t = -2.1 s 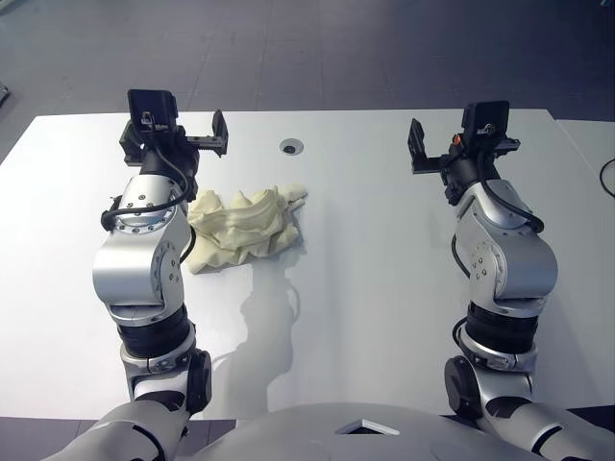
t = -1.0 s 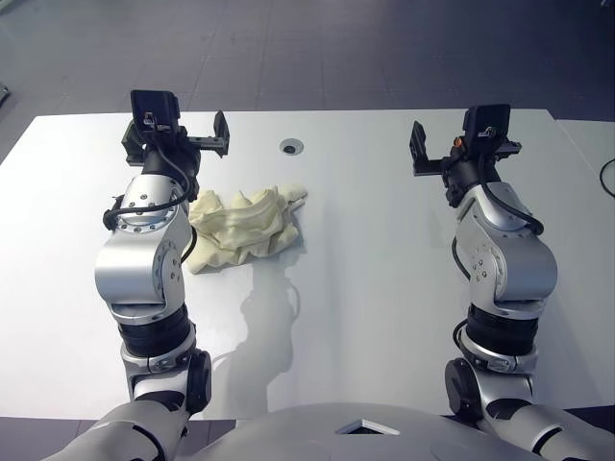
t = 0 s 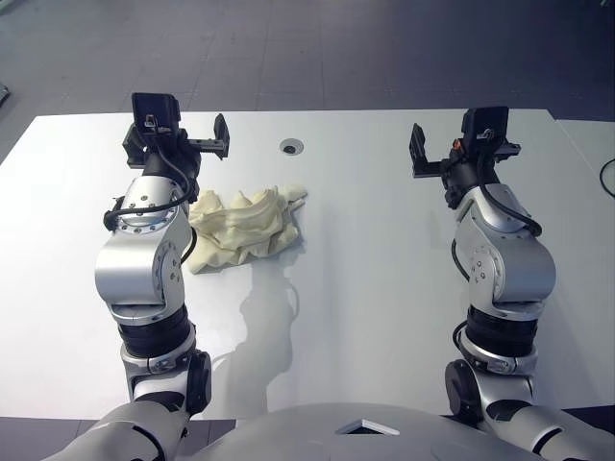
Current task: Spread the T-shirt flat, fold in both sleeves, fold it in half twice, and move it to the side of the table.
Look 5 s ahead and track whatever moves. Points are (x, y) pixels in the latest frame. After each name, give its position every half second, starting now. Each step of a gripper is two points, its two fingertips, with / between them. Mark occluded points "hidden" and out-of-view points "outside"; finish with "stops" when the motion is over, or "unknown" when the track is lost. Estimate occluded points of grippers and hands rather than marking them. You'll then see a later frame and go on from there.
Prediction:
pale yellow T-shirt: (242, 227) (281, 244) (320, 262) (324, 267) (327, 271) (327, 271) (327, 271) (328, 270) (331, 268) (331, 268) (325, 238)
left gripper: (221, 114)/(135, 123) (270, 186)/(195, 179) (319, 258)/(256, 235) (297, 209)/(231, 182) (279, 170)/(212, 140) (280, 173)/(215, 141) (281, 177)/(219, 143) (290, 209)/(255, 173) (300, 250)/(300, 216) (297, 251)/(297, 241) (290, 195)/(290, 187)
right gripper: (416, 124)/(500, 123) (415, 122)/(499, 120) (414, 120)/(499, 117) (379, 193)/(420, 168) (353, 252)/(357, 212) (360, 255)/(362, 227) (366, 258)/(367, 243) (370, 254)/(370, 245) (372, 248)/(371, 239) (372, 247)/(371, 238) (367, 196)/(367, 189)

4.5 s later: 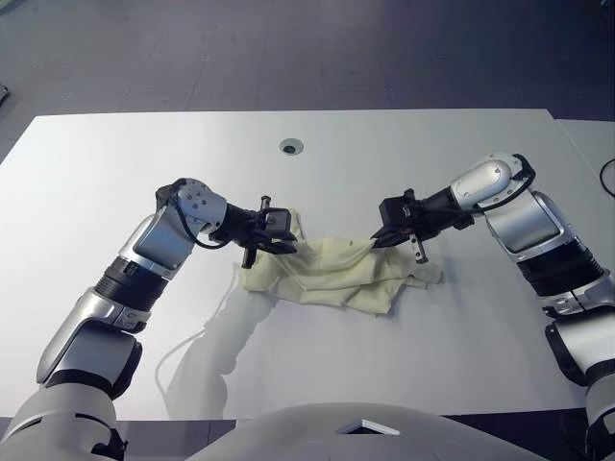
pale yellow T-shirt: (331, 268) (325, 238) (319, 208) (323, 121) (329, 81) (329, 75) (322, 78) (319, 94) (324, 145) (322, 149) (319, 121)
left gripper: (297, 251)/(297, 241) (290, 195)/(290, 187) (283, 139)/(283, 132) (270, 48)/(270, 42) outside outside outside (216, 17)/(210, 11) (251, 77)/(240, 58) (259, 73)/(254, 62) (251, 40)/(251, 34)
right gripper: (372, 247)/(371, 238) (367, 196)/(367, 189) (363, 145)/(364, 139) (374, 52)/(375, 46) outside outside outside (423, 18)/(428, 11) (431, 55)/(439, 44) (395, 69)/(401, 59) (391, 40)/(392, 34)

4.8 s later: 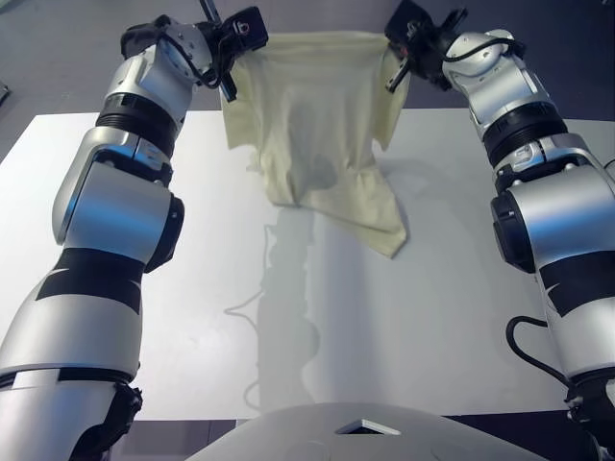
pale yellow T-shirt: (320, 127) (317, 112) (313, 98) (313, 107) (332, 217) (340, 254) (346, 278) (349, 289) (350, 292) (344, 290) (342, 289)
left gripper: (252, 45)/(252, 39) (250, 32)/(250, 26) (249, 20)/(248, 13) (257, 40)/(255, 33) (283, 268)/(283, 261) (283, 331)/(283, 323) (281, 376)/(282, 366) (271, 326)/(277, 294) (296, 220)/(276, 177) (290, 207)/(273, 159) (283, 209)/(271, 161)
right gripper: (390, 45)/(391, 39) (391, 33)/(393, 27) (392, 21)/(395, 14) (387, 41)/(388, 30) (394, 253)/(393, 238) (405, 332)/(404, 319) (415, 384)/(413, 371) (405, 312)/(396, 283) (385, 207)/(405, 167) (404, 158)/(440, 113) (415, 204)/(438, 161)

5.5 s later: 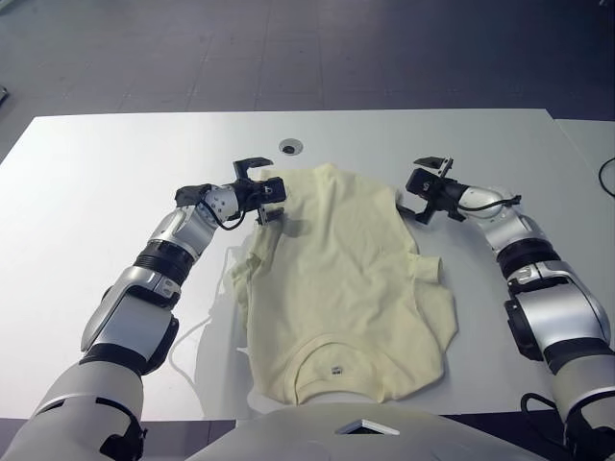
pale yellow T-shirt: (342, 289) (342, 289) (342, 289) (342, 289) (340, 289) (302, 298) stops
left gripper: (284, 210)/(274, 162) (288, 213)/(280, 165) (290, 231)/(283, 182) (280, 304)/(280, 248) (266, 350)/(277, 293) (201, 340)/(223, 285) (201, 340)/(224, 285) (202, 339)/(226, 285) stops
right gripper: (391, 205)/(414, 162) (428, 178)/(466, 142) (418, 187)/(451, 149) (424, 176)/(461, 138) (425, 172)/(463, 133) (403, 230)/(428, 188) (382, 226)/(403, 180) (433, 156)/(480, 123) (400, 215)/(423, 173) (381, 218)/(399, 174) (402, 175)/(422, 157)

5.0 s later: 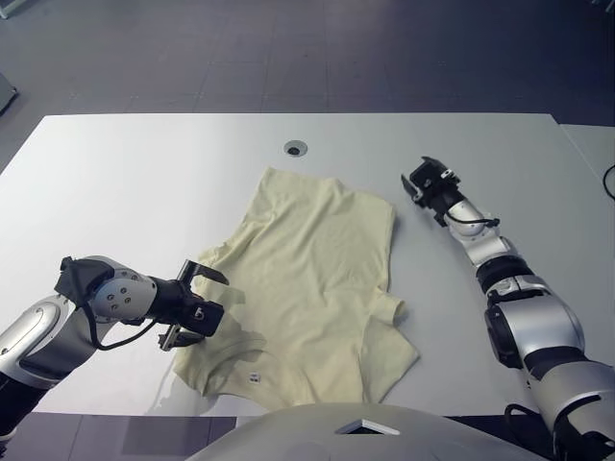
pale yellow T-shirt: (304, 296) (304, 296) (321, 288) (334, 282) (337, 281) (337, 280) (337, 280) (337, 280) (331, 283) (326, 288) (322, 293)
left gripper: (205, 336)/(230, 284) (207, 335)/(230, 283) (232, 335)/(248, 279) (239, 319)/(237, 267) (224, 294)/(200, 249) (226, 310)/(196, 288) (245, 311)/(230, 302) (252, 313)/(247, 309) (225, 320)/(220, 316) (209, 327)/(205, 323) (199, 334)/(195, 330)
right gripper: (402, 175)/(422, 157) (381, 195)/(409, 164) (390, 196)/(424, 162) (416, 200)/(460, 173) (440, 214)/(497, 198) (462, 241)/(522, 242) (449, 230)/(507, 228) (443, 228)/(500, 224) (435, 241)/(492, 235) (424, 242)/(476, 236) (413, 239)/(458, 234)

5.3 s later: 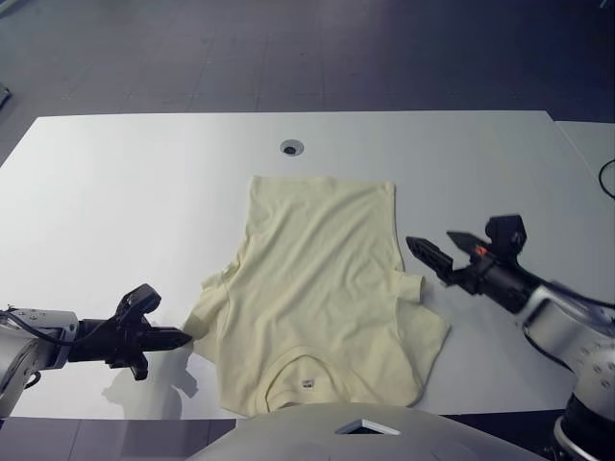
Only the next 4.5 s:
pale yellow T-shirt: (319, 297) (319, 297) (321, 295) (323, 292) (321, 291) (319, 290) (324, 290) (330, 289) stops
left gripper: (192, 338)/(188, 334) (187, 328)/(184, 324) (188, 316)/(184, 312) (194, 299)/(189, 296) (190, 292)/(186, 288) (183, 301)/(179, 296) (230, 299)/(224, 292) (283, 298)/(273, 288) (254, 236)/(223, 228) (238, 223)/(199, 221)
right gripper: (406, 237)/(447, 232) (397, 219)/(435, 200) (395, 198)/(435, 170) (437, 185)/(493, 163) (495, 192)/(568, 182) (499, 199)/(572, 194) (486, 198)/(556, 192) (473, 195)/(541, 188) (438, 281)/(482, 273) (418, 328)/(446, 320)

